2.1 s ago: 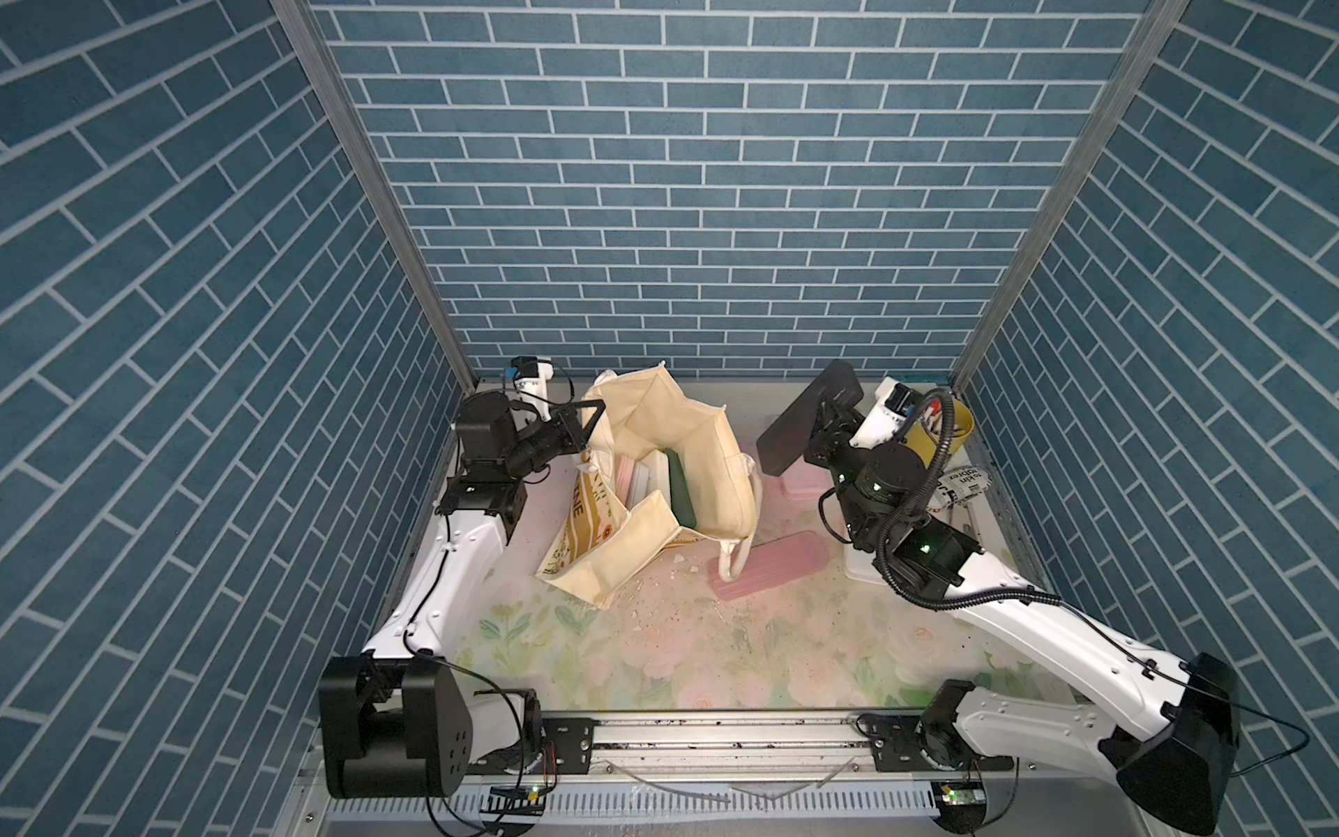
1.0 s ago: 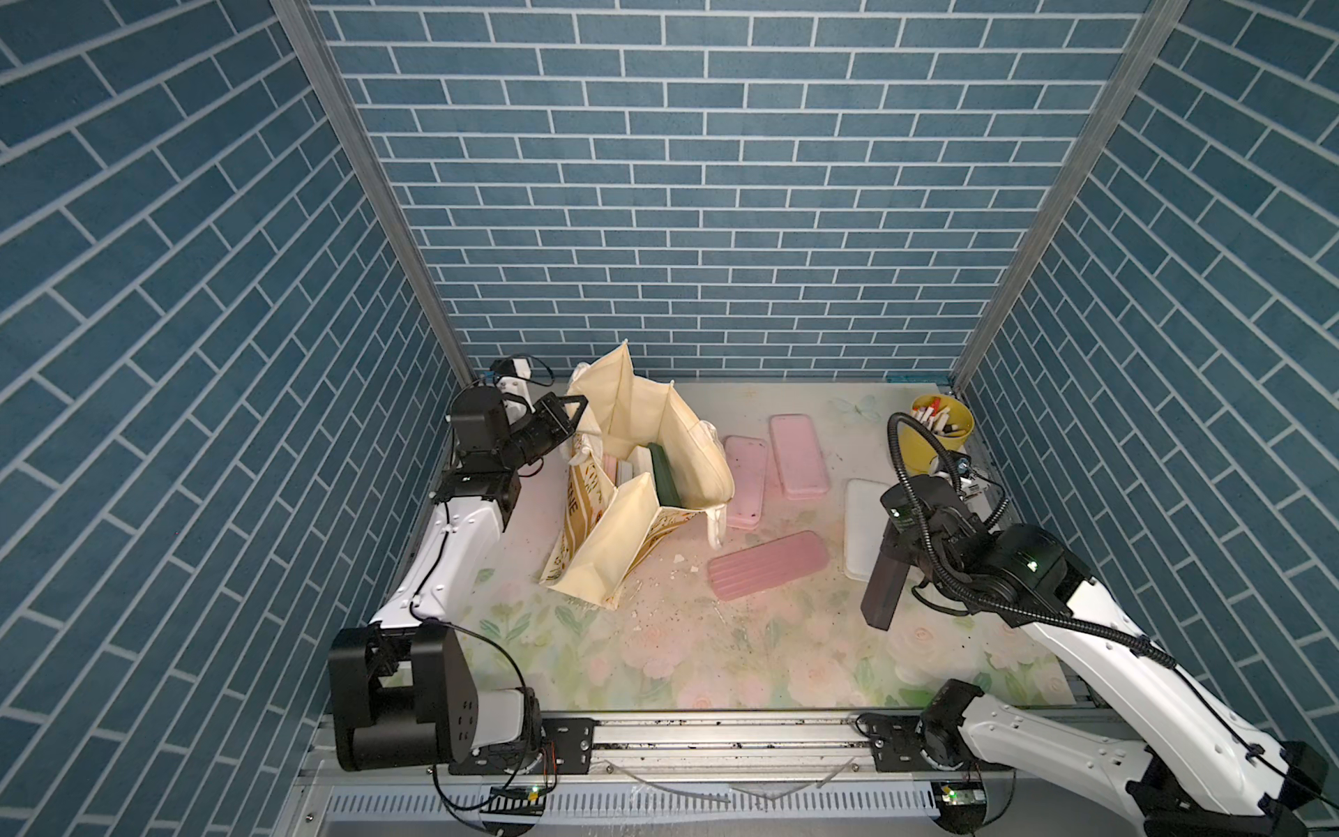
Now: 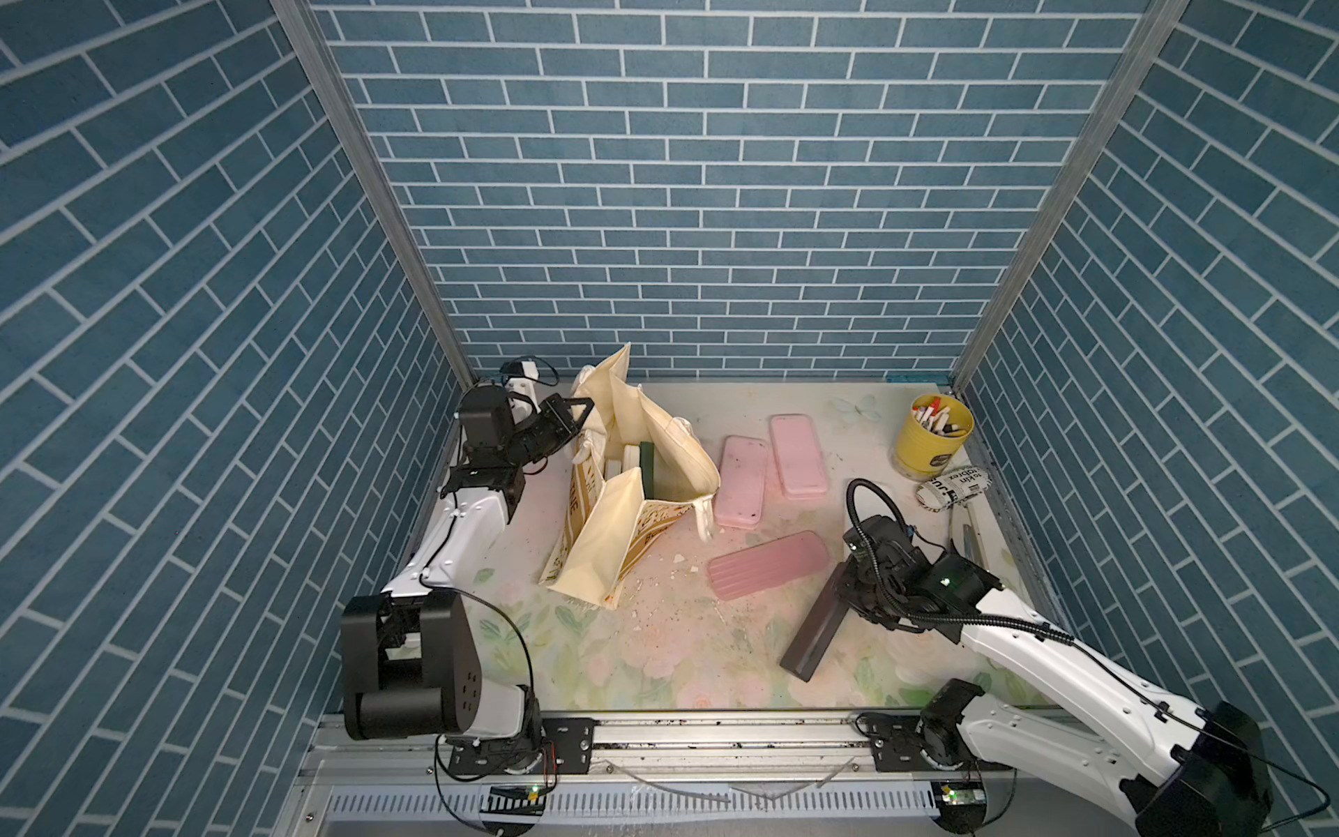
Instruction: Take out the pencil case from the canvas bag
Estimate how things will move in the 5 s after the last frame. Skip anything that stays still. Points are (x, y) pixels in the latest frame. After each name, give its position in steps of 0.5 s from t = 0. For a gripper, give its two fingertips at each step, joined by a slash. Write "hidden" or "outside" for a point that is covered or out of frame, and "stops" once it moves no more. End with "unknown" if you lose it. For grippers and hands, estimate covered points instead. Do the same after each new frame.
cream canvas bag: (626, 477) (626, 477) (626, 478) (626, 479) (626, 479) (628, 479) (628, 479) (636, 481) (643, 487) (651, 496) (644, 513)
pink pencil case: (617, 488) (617, 488) (617, 488) (617, 488) (617, 488) (617, 488) (617, 488) (619, 488) (620, 492) (623, 498) (613, 517)
dark green pencil case: (646, 479) (646, 479) (646, 479) (646, 479) (646, 479) (646, 479) (646, 479) (651, 479) (660, 483) (672, 490) hidden
robot's left gripper: (591, 402)/(592, 402) (593, 404)/(594, 403) (594, 406)/(595, 405) (597, 404)/(598, 403) (599, 404)/(599, 404) (600, 402)/(601, 402) (602, 403)/(603, 402) (604, 398)/(605, 398) (615, 408)/(616, 408) (618, 419)/(619, 419) (618, 423)/(619, 423)
robot's right gripper: (837, 585)/(849, 594) (842, 596)/(852, 606) (845, 600)/(860, 618) (847, 612)/(859, 628) (840, 612)/(855, 634) (835, 609)/(855, 639) (841, 613)/(862, 643) (848, 563)/(873, 585) (792, 467)/(817, 472) (671, 484)/(690, 476) (603, 545)/(619, 529)

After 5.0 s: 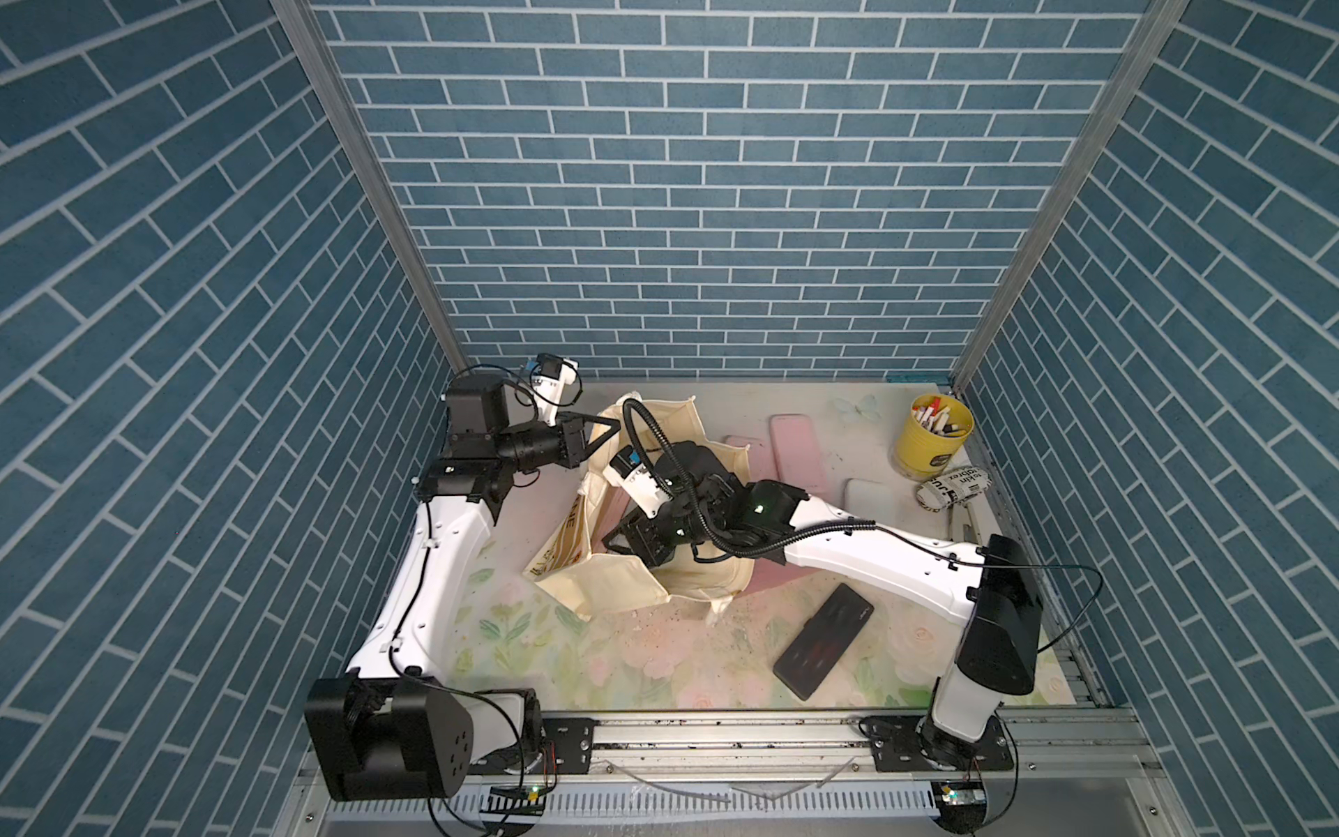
cream canvas bag: (644, 513) (638, 529) (635, 543) (648, 553) (655, 550) (651, 542) stops
pink pencil case: (613, 517) (613, 529) (617, 531) (626, 542) (632, 546) hidden hidden hidden hidden hidden (649, 531)
translucent white pencil case: hidden hidden (630, 542) (639, 552) (648, 552) (651, 544) stops
robot's left gripper: (618, 423)/(619, 423) (618, 442)/(619, 443) (621, 458)/(622, 458) (635, 455)/(636, 455) (639, 449)/(640, 450) (642, 448)/(643, 449) (642, 446)/(643, 447) (647, 450)/(647, 451) stops
robot's right gripper: (603, 545)/(619, 529) (603, 555)/(619, 537) (659, 538)/(678, 530) (627, 515)/(650, 512) (630, 499)/(655, 507) (627, 500)/(650, 512) (610, 498)/(629, 511) (617, 505)/(632, 517) (620, 502)/(634, 513) (615, 501)/(629, 513) (611, 497)/(620, 508)

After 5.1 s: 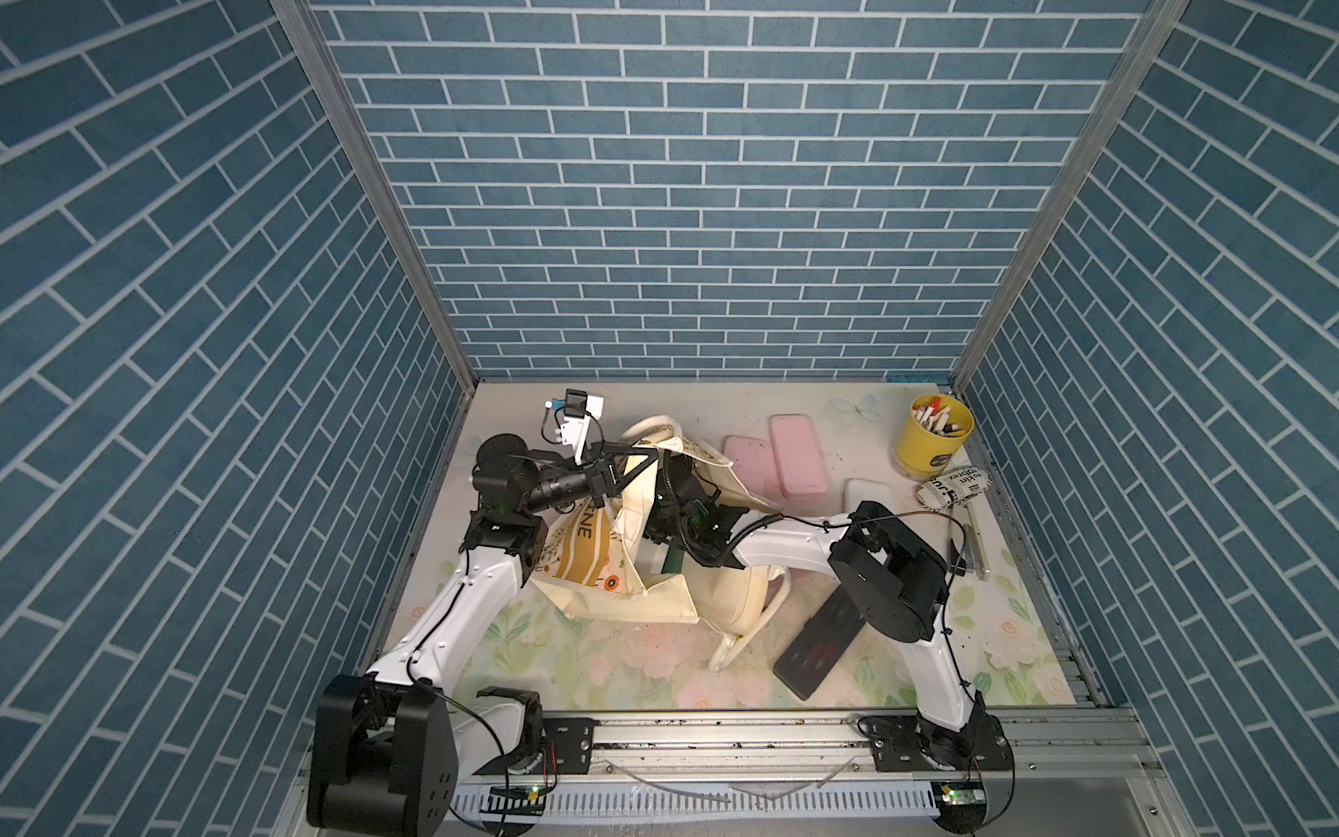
cream canvas bag: (655, 538) (663, 542) (670, 545) (671, 540) (664, 528) (652, 518) (651, 514) (652, 508) (638, 500) (633, 498) (621, 504)
pink pencil case: (649, 531) (651, 532) (654, 533) (657, 525) (659, 501) (666, 482) (704, 470) (775, 448) (872, 475) (819, 493) (757, 492)
translucent white pencil case: (657, 540) (661, 544) (665, 547) (668, 543) (666, 533) (659, 525) hidden (644, 502) (632, 490) (626, 491) (615, 500)
dark green pencil case: (678, 538) (686, 543) (695, 549) (696, 547) (689, 534) (680, 521) hidden (669, 498) (649, 488) (646, 488) (636, 496)
robot's left gripper: (657, 452)/(657, 453) (658, 451)/(658, 451) (660, 455)/(661, 456) (660, 452)/(660, 453) (646, 437)/(647, 438) (641, 432)/(642, 433) (637, 427)/(638, 428) (627, 421)/(628, 422) (605, 408)/(606, 409) (600, 413)/(601, 413) (588, 422)/(590, 422)
robot's right gripper: (611, 497)/(620, 507) (611, 495)/(618, 505) (640, 501)/(649, 507) (651, 492)/(660, 499) (649, 480)/(659, 484) (657, 461)/(668, 461) (693, 460)/(703, 457) (766, 437)/(778, 436) (874, 459)/(886, 467) (825, 471)/(836, 477) (750, 459)/(761, 465)

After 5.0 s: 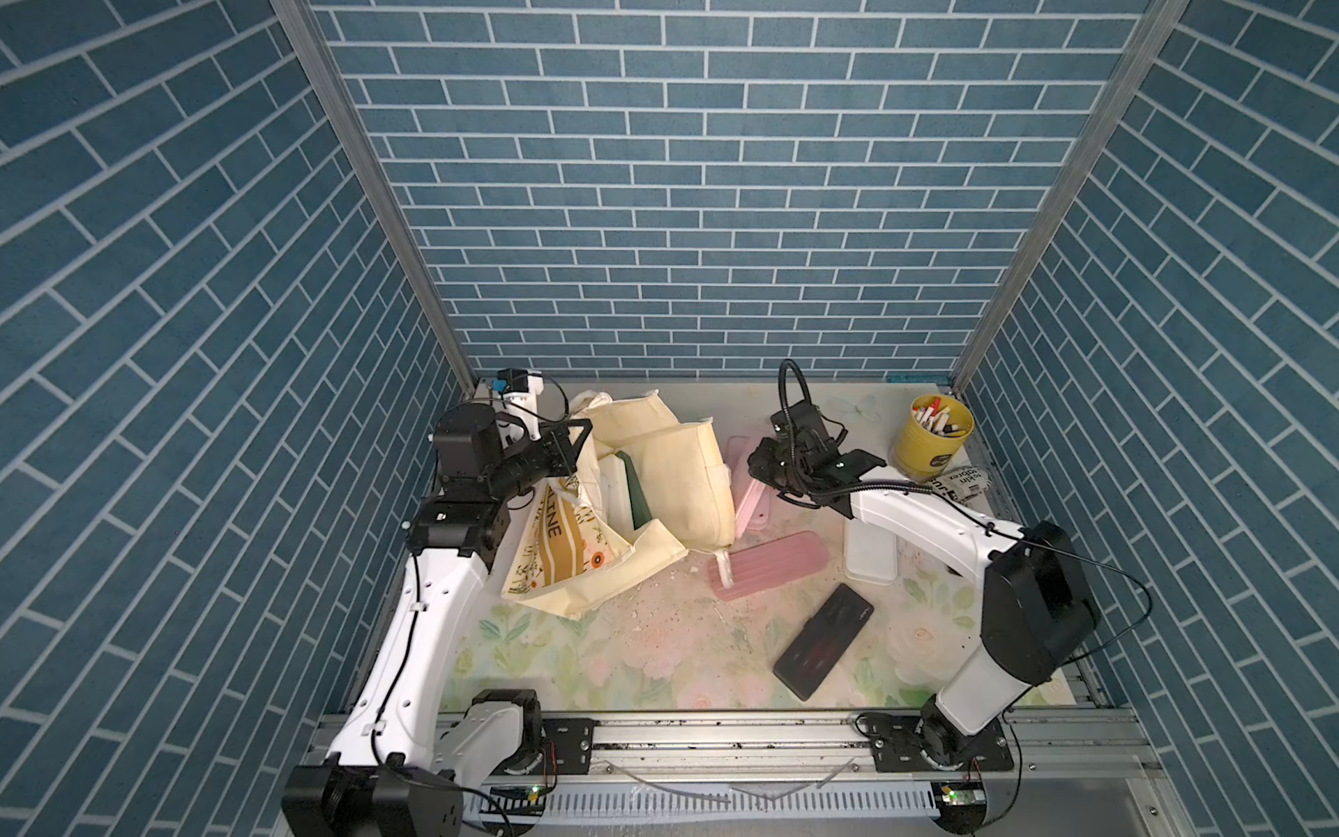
cream canvas bag: (621, 504) (615, 510) (609, 516) (607, 519) (605, 519) (610, 525) (618, 534) (623, 547) stops
pink pencil case: (757, 492) (736, 484) (715, 476) (707, 473) stops
translucent white pencil case: (615, 500) (607, 505) (599, 511) (596, 513) (595, 514) (600, 519) (611, 526) (624, 539) stops
dark green pencil case: (636, 496) (628, 501) (620, 506) (617, 508) (616, 508) (622, 515) (634, 525) (649, 541) stops
robot's left gripper: (588, 422)/(590, 422) (579, 434)/(581, 434) (579, 437)/(580, 436) (578, 437)/(579, 437) (573, 443)/(574, 443) (578, 438)/(579, 438) (581, 441)/(582, 441) (613, 464)/(614, 464) stops
robot's right gripper: (750, 459)/(761, 465) (705, 457)/(715, 462) (687, 454)/(696, 459) (681, 452)/(691, 457) (685, 452)/(698, 458) (711, 459)/(729, 465) (725, 454)/(740, 457) (693, 506)/(703, 493) (670, 571)/(677, 556) (634, 541)/(646, 533) (634, 531)/(648, 526)

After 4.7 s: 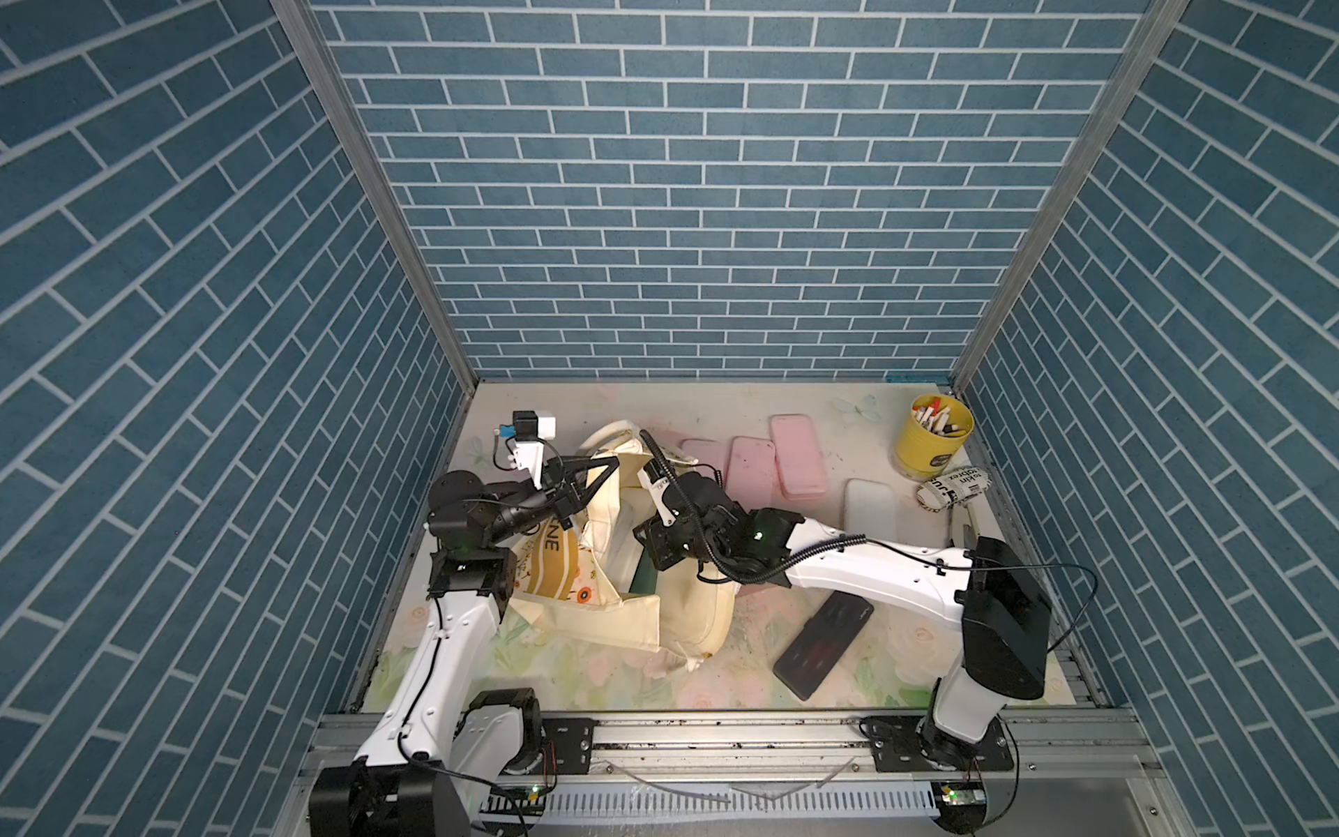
cream canvas bag: (623, 550) (621, 544) (625, 546) (628, 548) (629, 550) (634, 555) (649, 561) stops
robot's right gripper: (635, 532)/(647, 526) (636, 532)/(651, 527) (643, 519)/(656, 516) (622, 524)/(640, 519) (575, 533)/(595, 526) (617, 541)/(638, 534) (633, 516)/(655, 517) (625, 514)/(646, 520) (616, 512)/(633, 521) stops

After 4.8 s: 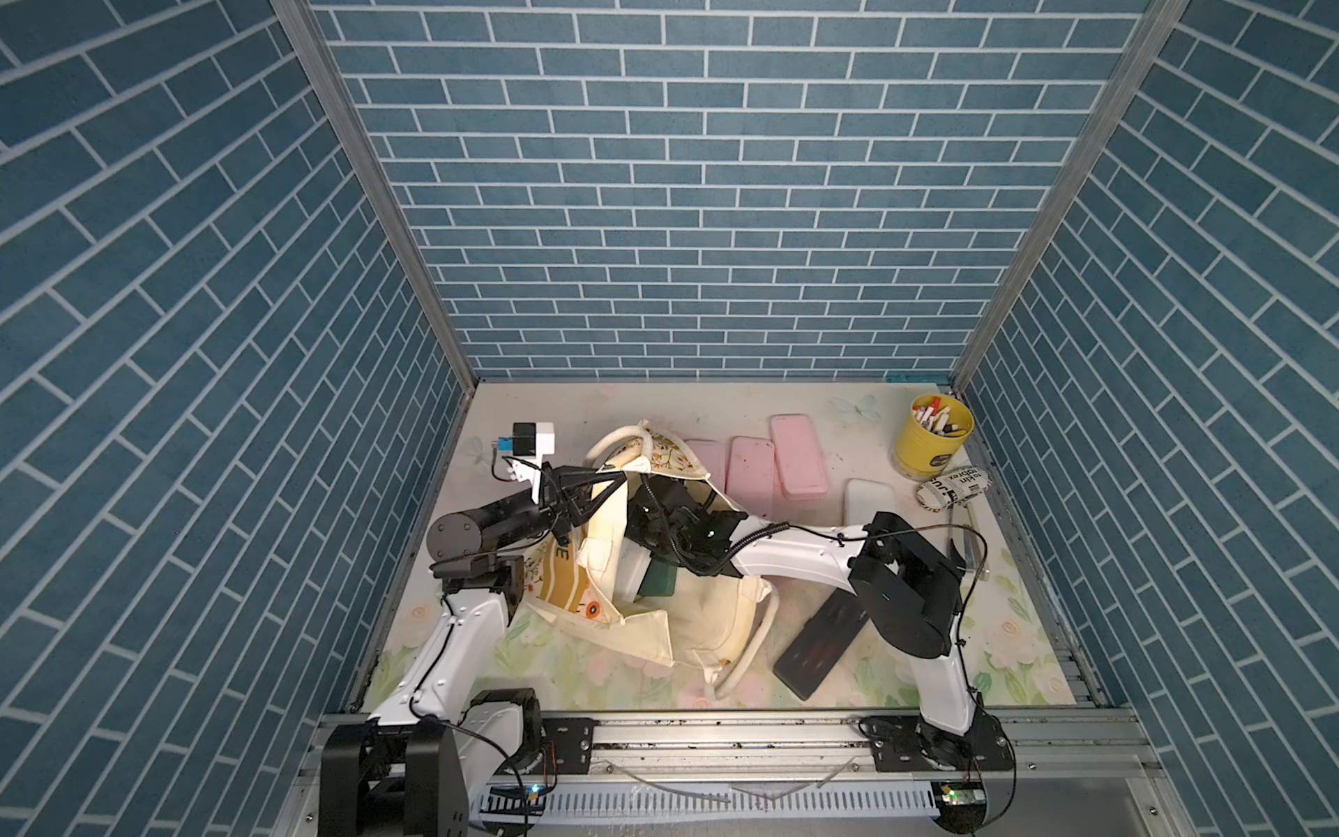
cream canvas bag: (649, 559) (642, 548) (635, 538) (633, 538) (625, 538) stops
translucent white pencil case: (634, 552) (630, 543) (626, 533) (635, 527) (658, 493) (682, 480) (739, 486) (797, 493) (823, 494) (829, 492) (784, 421)
dark green pencil case: (665, 550) (661, 543) (656, 535) (661, 543) (635, 533) (627, 527) (624, 524) stops
robot's left gripper: (624, 474)/(624, 475) (620, 474)/(621, 476) (610, 467)/(611, 468) (606, 468)/(607, 469) (599, 467)/(600, 468) (590, 464)/(591, 464) (584, 460)/(585, 461) (567, 451)/(568, 451) (564, 444)/(565, 444) (568, 445)/(569, 445) (581, 452)/(582, 453)
robot's right gripper: (615, 512)/(626, 518) (624, 510)/(635, 516) (628, 501)/(641, 504) (639, 499)/(651, 498) (662, 468)/(674, 462) (693, 450)/(704, 445) (794, 425)/(806, 427) (866, 449)/(879, 456) (778, 483)/(791, 486) (848, 455)/(860, 462) (806, 381)/(814, 389)

